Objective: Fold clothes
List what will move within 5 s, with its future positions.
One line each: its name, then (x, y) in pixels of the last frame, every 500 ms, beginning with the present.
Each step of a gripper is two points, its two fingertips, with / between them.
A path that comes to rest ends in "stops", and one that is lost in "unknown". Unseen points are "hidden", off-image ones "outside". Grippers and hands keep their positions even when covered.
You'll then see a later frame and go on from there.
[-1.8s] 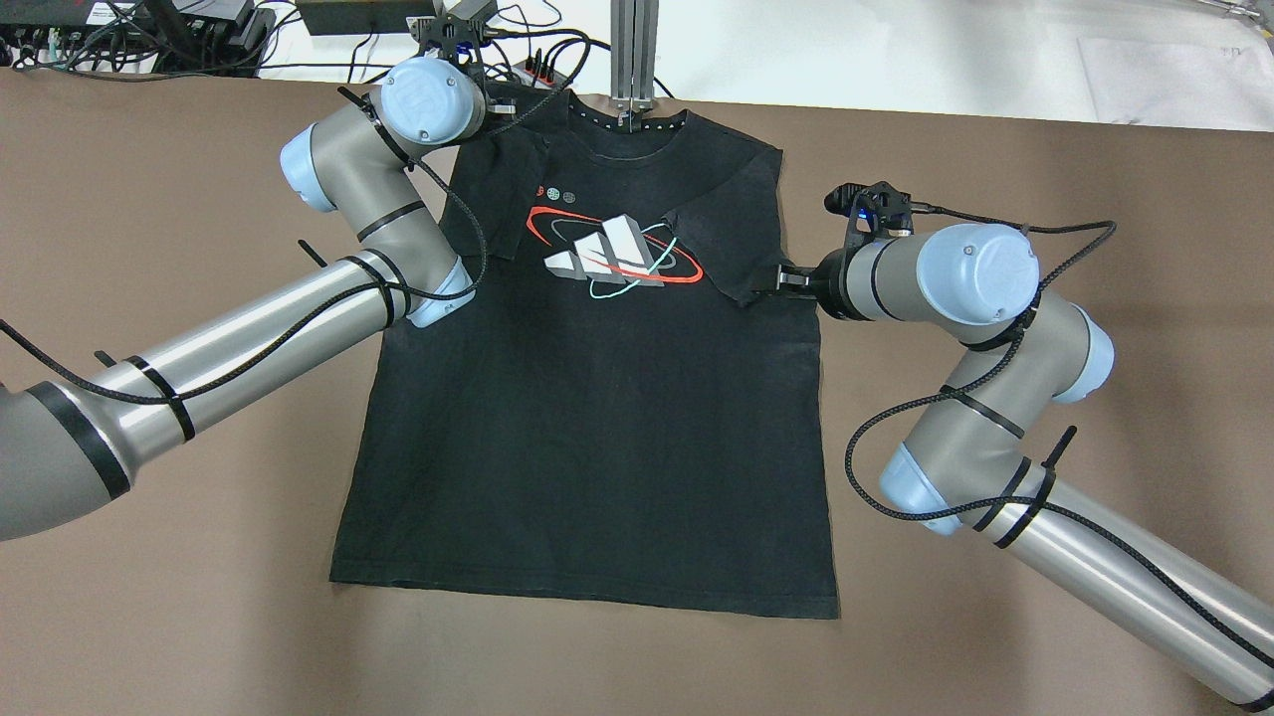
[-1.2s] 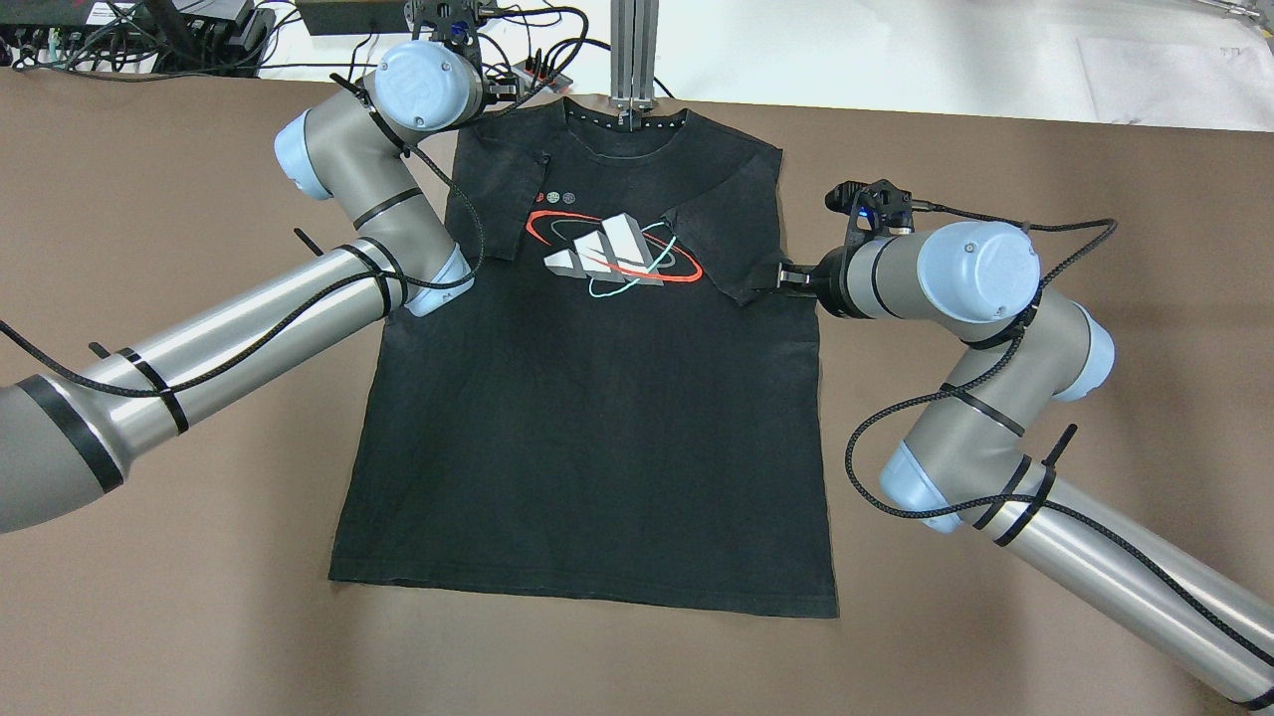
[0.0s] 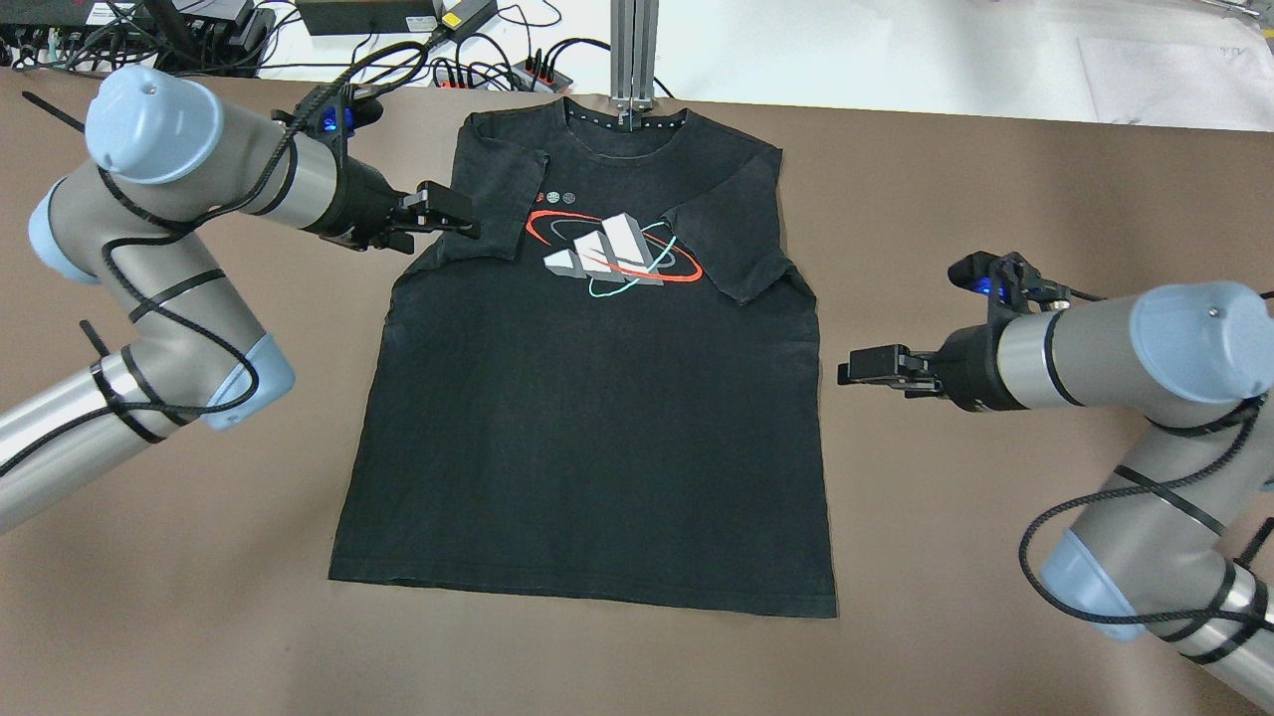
robot's left gripper: (417, 246)/(478, 232) (345, 354)/(404, 340) (311, 417)/(368, 408) (312, 454)/(369, 445) (309, 456)/(365, 448) (314, 456)/(370, 448) (313, 455)/(370, 448) (317, 454)/(373, 446) (319, 453)/(375, 445) (301, 489)/(355, 483) (324, 539)/(379, 535)
robot's right gripper: (842, 376)/(903, 389) (888, 460)/(942, 485) (848, 538)/(902, 558) (802, 546)/(857, 561) (798, 548)/(852, 559) (793, 558)/(848, 569) (786, 581)/(841, 589) (787, 594)/(819, 598) (814, 601)/(816, 601) stops

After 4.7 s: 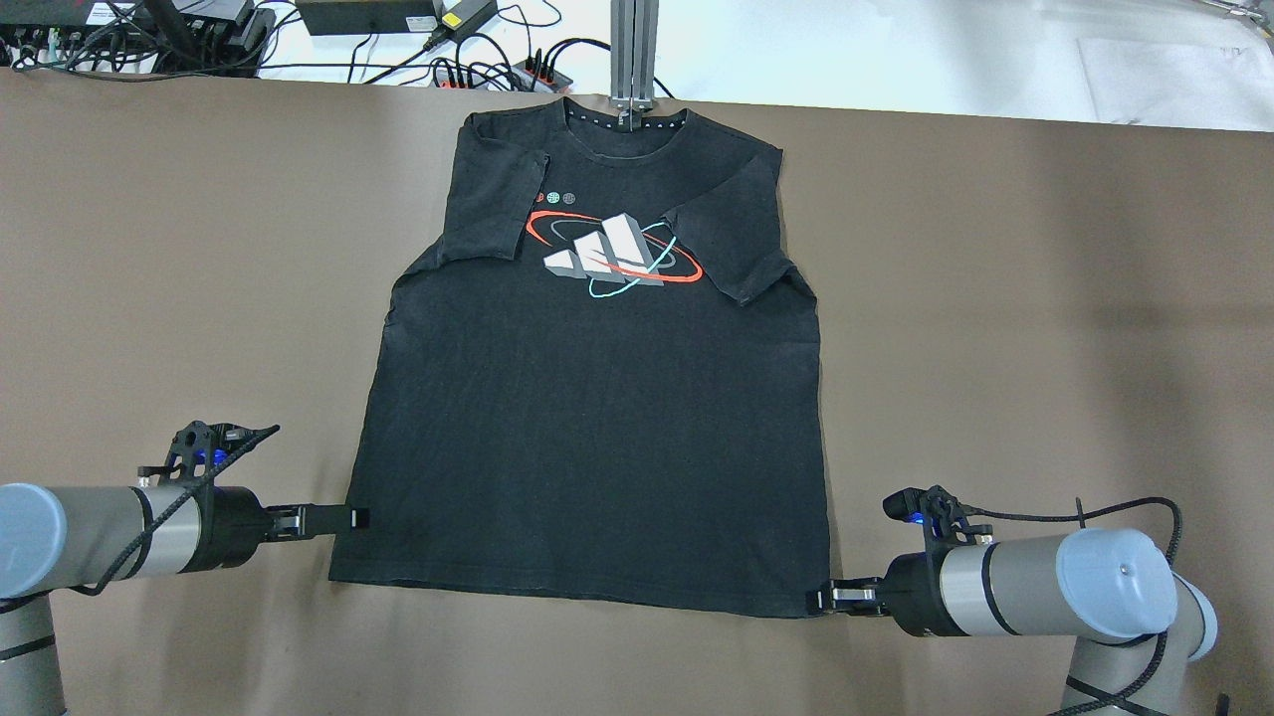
black T-shirt: (601, 382) (601, 382) (601, 382) (601, 382) (601, 382) (601, 382) (617, 406) (626, 465) (631, 529) (637, 543) (648, 508)
robot's left gripper: (314, 519)/(368, 515) (329, 549)/(383, 546) (329, 554)/(382, 551) (333, 563)/(379, 561) (360, 567)/(378, 567) (378, 569)/(380, 569) (381, 536)/(383, 536) (373, 560)/(374, 560) (298, 655)/(299, 655) (270, 662)/(270, 662) (378, 561)/(379, 561)
robot's right gripper: (808, 601)/(810, 601) (808, 601)/(810, 601) (807, 601)/(808, 602) (807, 601)/(808, 601) (807, 599)/(809, 599) (807, 597)/(808, 598) (832, 611)/(833, 611) (887, 655)/(888, 655) outside outside (940, 659)/(941, 659)

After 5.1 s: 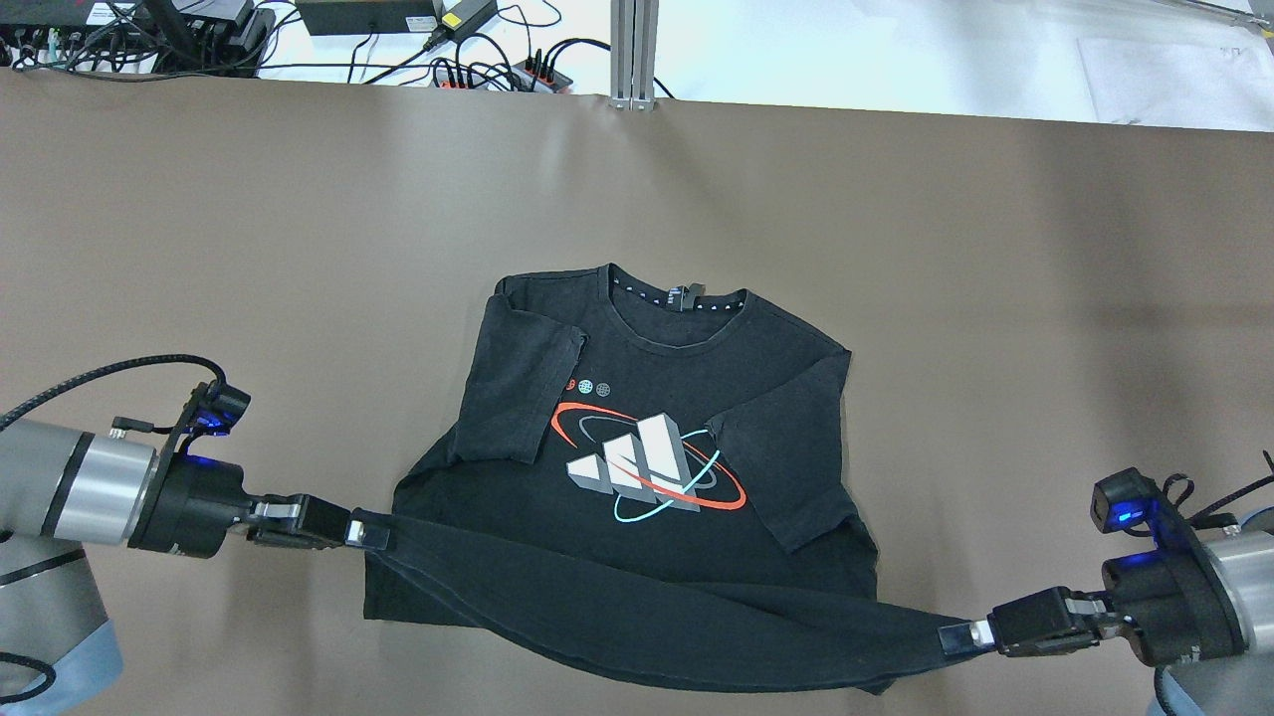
black T-shirt: (651, 499) (640, 482) (631, 455) (633, 436) (643, 428) (650, 423) (652, 418) (658, 404) (657, 398) stops
robot's left gripper: (390, 544)/(391, 543) (391, 437)/(392, 437) (375, 367)/(376, 366) (390, 327)/(392, 326) (435, 295)/(437, 294) (476, 262)/(478, 260) (484, 249)/(486, 247) (469, 250)/(470, 249) (460, 250)/(462, 248) (455, 242)/(467, 234) (422, 236)/(468, 206)
robot's right gripper: (937, 643)/(937, 644) (919, 557)/(920, 557) (905, 449)/(905, 450) (905, 384)/(906, 384) (895, 371)/(896, 372) (897, 360)/(899, 360) (902, 334)/(903, 334) (897, 310)/(899, 311) (899, 307)/(901, 308) (875, 290)/(885, 298) (870, 295)/(905, 325)

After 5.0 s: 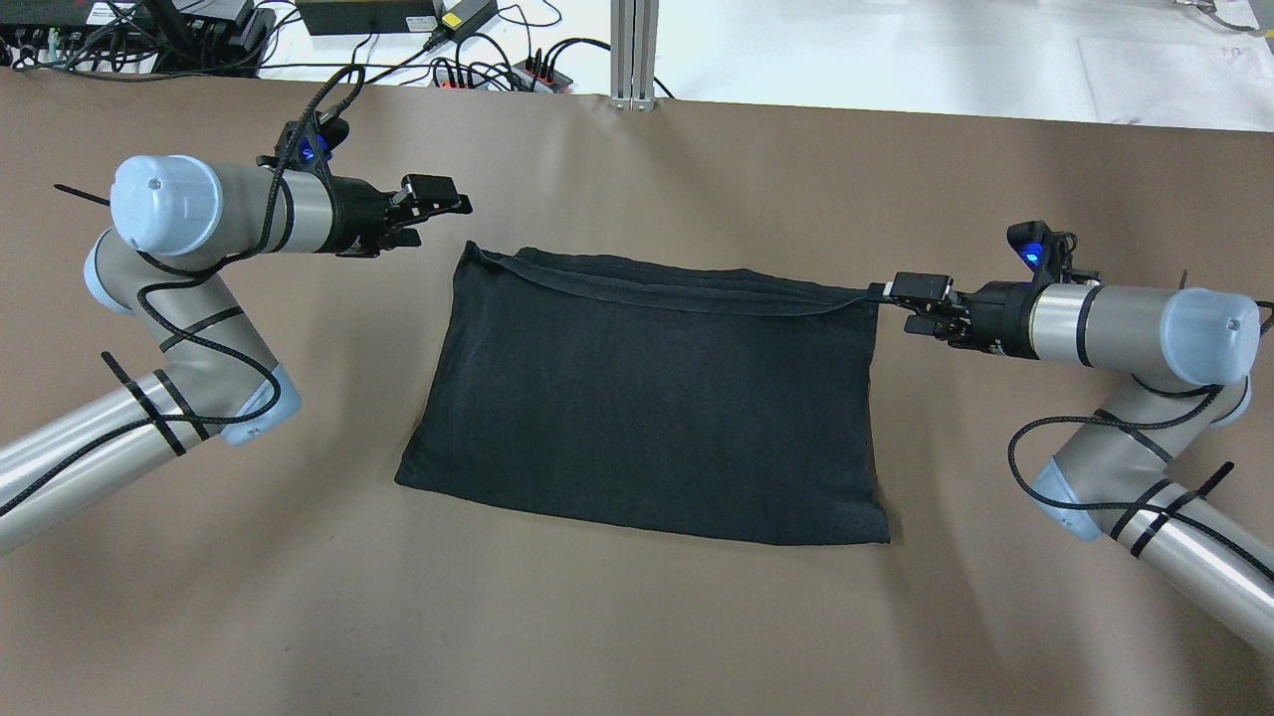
black T-shirt: (649, 398) (649, 398) (649, 398) (649, 398) (649, 398) (649, 399) (649, 409) (644, 446) (633, 484) (632, 489) (631, 494)
robot's left gripper: (423, 236)/(468, 206) (409, 216)/(455, 183) (400, 201)/(446, 168) (399, 198)/(445, 165) (399, 198)/(445, 165) (401, 198)/(447, 164) (403, 196)/(449, 163) (400, 192)/(446, 160) (387, 190)/(433, 157) (369, 196)/(415, 163) (334, 229)/(378, 196)
robot's right gripper: (870, 294)/(905, 323) (891, 369)/(928, 401) (865, 440)/(904, 477) (845, 476)/(886, 512) (851, 489)/(879, 513) (851, 505)/(867, 518) (846, 517)/(848, 518) (795, 600)/(797, 601) (721, 678)/(722, 678) (711, 651)/(725, 655) (767, 451)/(812, 472)

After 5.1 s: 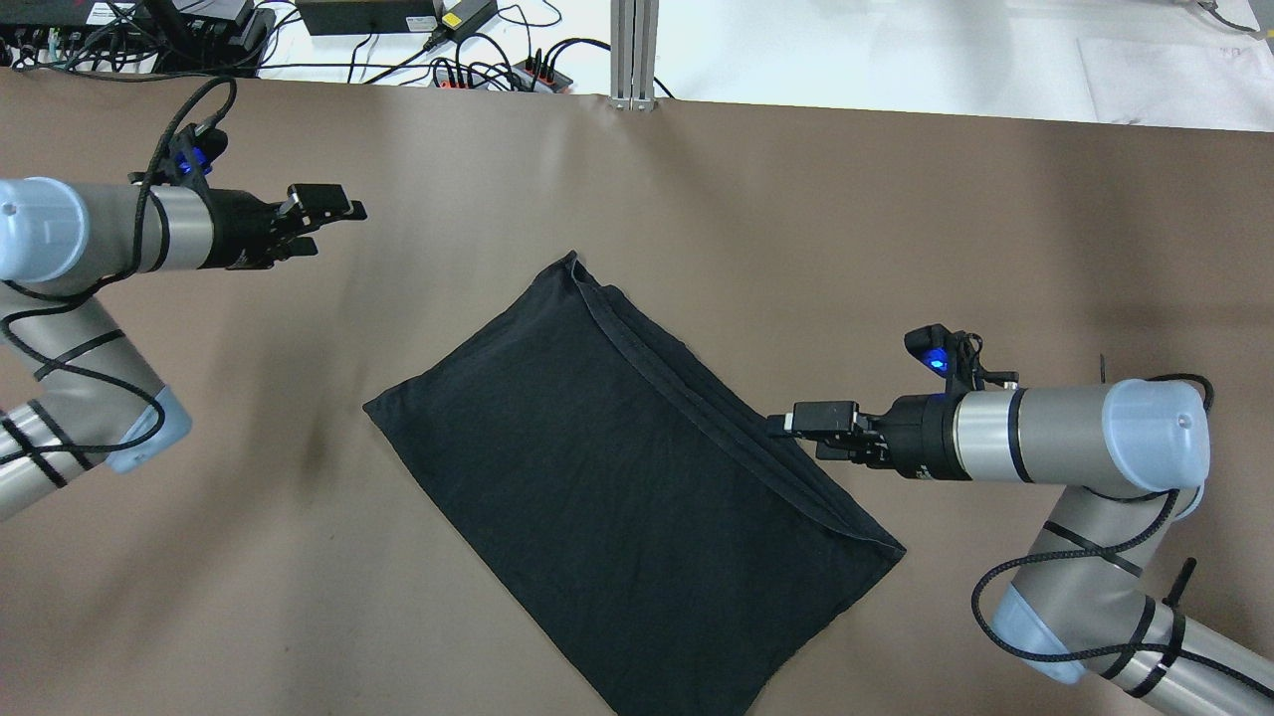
robot's left gripper: (318, 244)/(363, 212) (298, 326)/(341, 297) (338, 385)/(381, 358) (345, 422)/(391, 397) (356, 435)/(401, 412) (357, 432)/(402, 410) (367, 417)/(412, 394) (380, 411)/(419, 391) (393, 399)/(399, 396) (383, 375)/(386, 374) (428, 327)/(431, 326)
robot's right gripper: (768, 426)/(814, 449) (769, 385)/(816, 410) (770, 383)/(817, 408) (768, 389)/(815, 413) (768, 390)/(815, 415) (766, 394)/(813, 419) (751, 406)/(798, 430) (748, 408)/(795, 431) (749, 408)/(796, 431) (754, 406)/(801, 429) (767, 411)/(815, 435)

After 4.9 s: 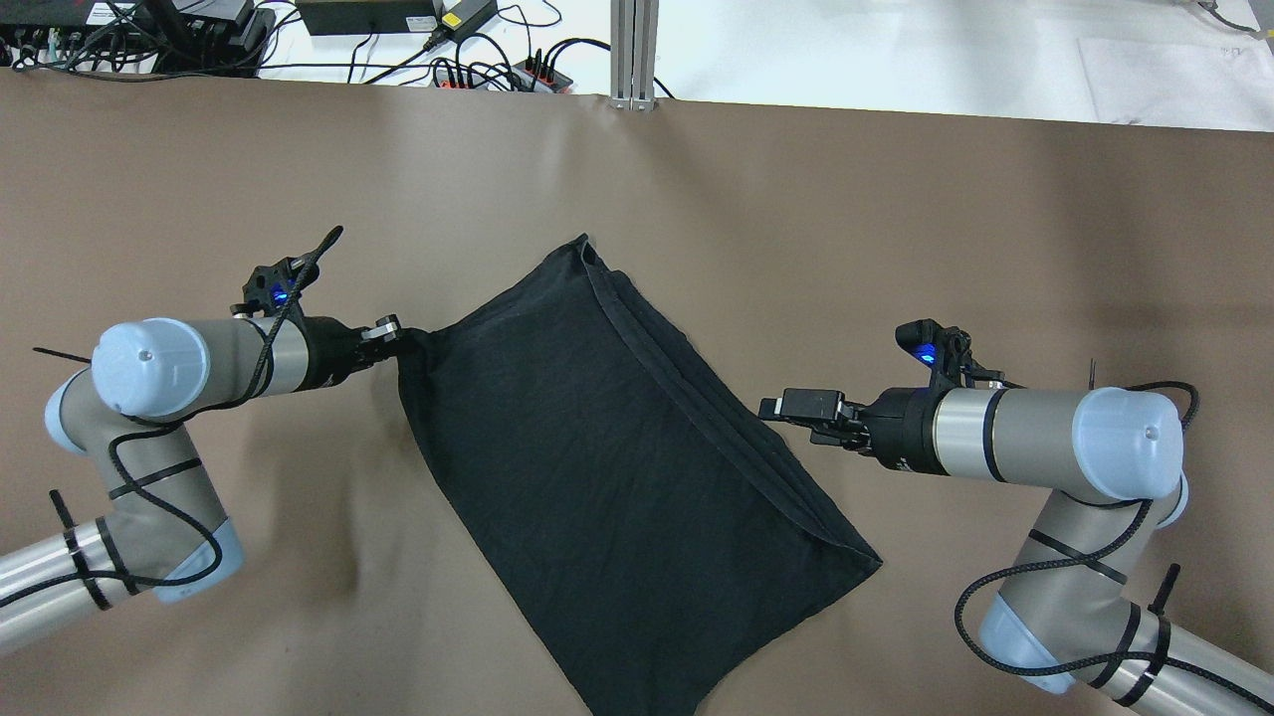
black T-shirt: (623, 479) (629, 458) (630, 422) (620, 391) stops
robot's left gripper: (411, 345)/(414, 343) (470, 271)/(472, 270) (504, 213)/(507, 212) (508, 177)/(511, 176) (488, 149)/(517, 137) (455, 91)/(511, 61) (399, 110)/(456, 83) (358, 139)/(414, 113) (323, 146)/(380, 124) stops
robot's right gripper: (762, 409)/(810, 432) (784, 418)/(831, 442) (790, 420)/(837, 443) (791, 414)/(838, 438) (791, 413)/(839, 437) (777, 400)/(829, 426) (738, 365)/(797, 388) (722, 295)/(790, 303) (681, 226)/(747, 228) (675, 201)/(736, 203) (665, 211)/(721, 211)

